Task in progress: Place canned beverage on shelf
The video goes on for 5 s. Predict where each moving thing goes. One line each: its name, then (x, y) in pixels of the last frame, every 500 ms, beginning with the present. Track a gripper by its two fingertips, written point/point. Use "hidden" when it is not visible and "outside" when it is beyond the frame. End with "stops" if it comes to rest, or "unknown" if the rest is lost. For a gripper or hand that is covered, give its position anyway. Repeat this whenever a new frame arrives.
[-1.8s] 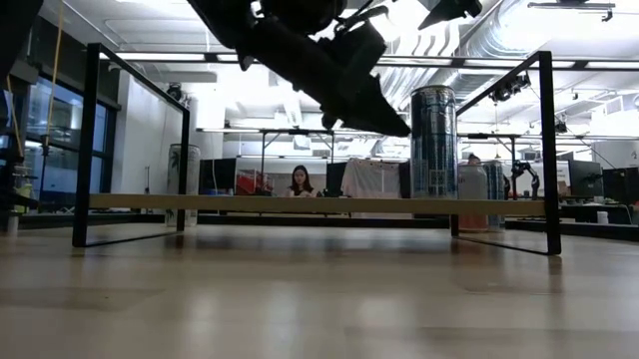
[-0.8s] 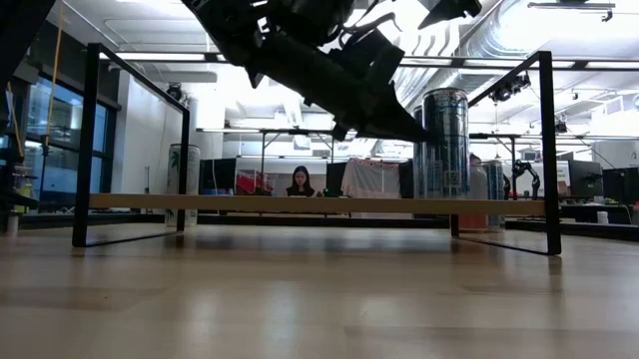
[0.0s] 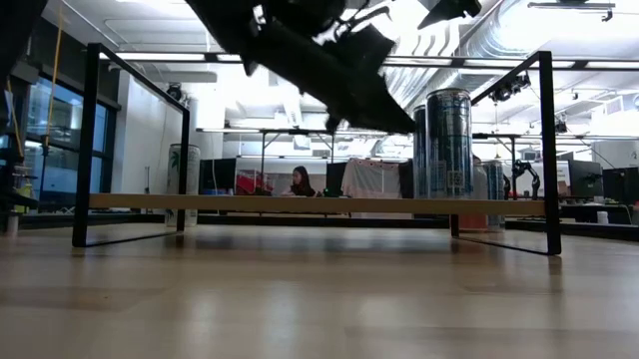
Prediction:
robot's left gripper: (409, 128)/(409, 128) (332, 26)/(332, 26) outside outside outside outside outside stops
robot's right gripper: outside/(414, 28) outside/(414, 28) (396, 6)/(418, 32) (402, 13)/(424, 38) (402, 14)/(424, 38) (401, 10)/(422, 37) (402, 9)/(423, 38) (435, 7)/(459, 49) (450, 51)/(484, 68) (461, 122)/(501, 116) (468, 150)/(511, 150)

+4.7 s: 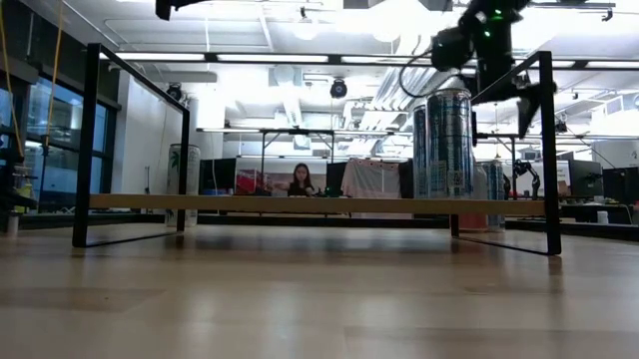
blue and silver Red Bull can: (491, 195) (491, 195) (491, 195) (491, 195) (463, 150) (428, 94) (392, 38) (356, 22) (327, 6) (316, 4) (312, 9)
robot's left gripper: outside outside outside outside outside outside outside outside (307, 19)/outside (330, 23)/outside (327, 19)/outside
robot's right gripper: (473, 146)/(516, 140) (464, 158)/(507, 158) (466, 176)/(508, 174) (468, 187)/(510, 183) (481, 182)/(505, 179) (463, 122)/(484, 122) (388, 15)/(402, 29) outside outside outside outside

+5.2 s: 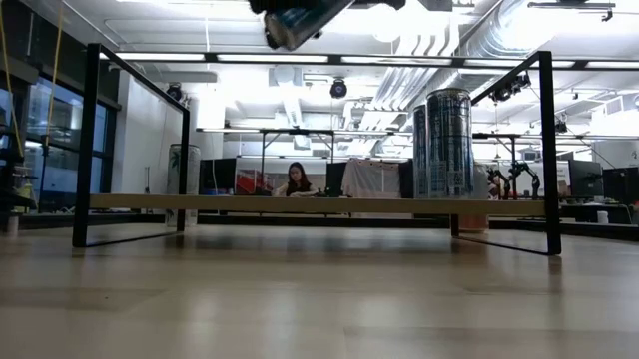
blue and silver Red Bull can: (312, 12) (316, 21) (323, 16) (331, 17) (363, 20) (409, 30) (443, 49) (431, 101) (430, 126) (434, 125) (436, 125)
robot's left gripper: (315, 34)/(314, 17) (323, 42)/(324, 25) (335, 28)/(337, 11) (335, 29)/(338, 11) (291, 30)/(292, 2) outside outside outside outside stops
robot's right gripper: outside/(338, 0) outside/(352, 9) outside/(335, 20) outside/(331, 8) outside/(360, 13) outside (410, 46)/(447, 58) (406, 95)/(446, 99) (397, 125)/(450, 126) (408, 109)/(463, 111) (372, 17)/(414, 35)

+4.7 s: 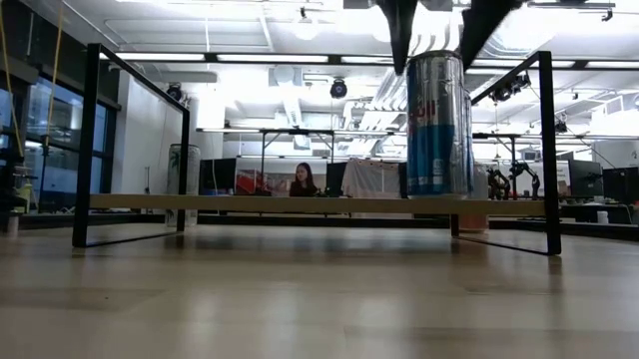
blue and silver Red Bull can: (436, 125) (436, 125) (436, 125) (436, 125) (436, 125) (436, 125) (436, 125) (440, 105) (458, 95) (470, 116) (470, 131)
robot's right gripper: (404, 79)/(456, 83) outside (443, 30)/(414, 59) (434, 55)/(406, 78) (440, 50)/(412, 75) (439, 54)/(418, 75) (444, 86)/(418, 103) (431, 78)/(419, 94) (454, 68)/(479, 75) (445, 104)/(479, 108) (442, 112)/(477, 115)

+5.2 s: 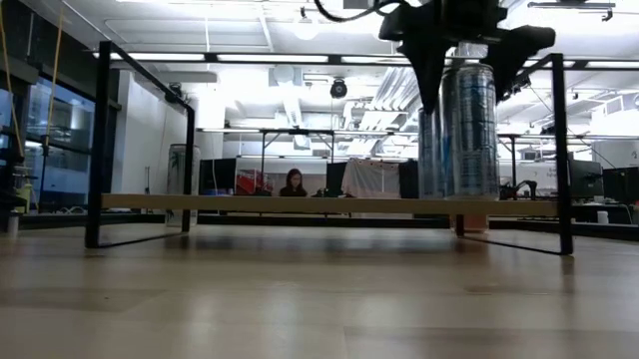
blue and silver Red Bull can: (469, 133) (475, 133) (475, 133) (475, 133) (475, 133) (475, 133) (475, 133) (479, 133) (489, 133) stops
robot's right gripper: (434, 116)/(486, 120) (432, 112)/(491, 117) (437, 81)/(497, 90) (342, 19)/(388, 61) (377, 55)/(379, 56) (428, 65)/(428, 65) (427, 78)/(427, 78) (448, 92)/(448, 92) (396, 50)/(396, 50) (380, 36)/(380, 36) (411, 34)/(411, 34)

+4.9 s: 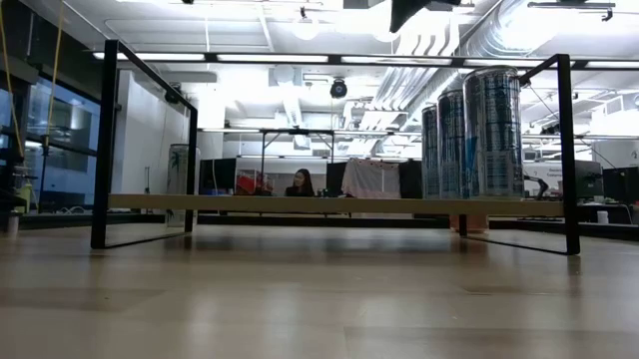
robot's right gripper: (393, 34)/(393, 34) (449, 18)/(449, 18) outside outside/(418, 31) outside outside outside outside outside outside outside

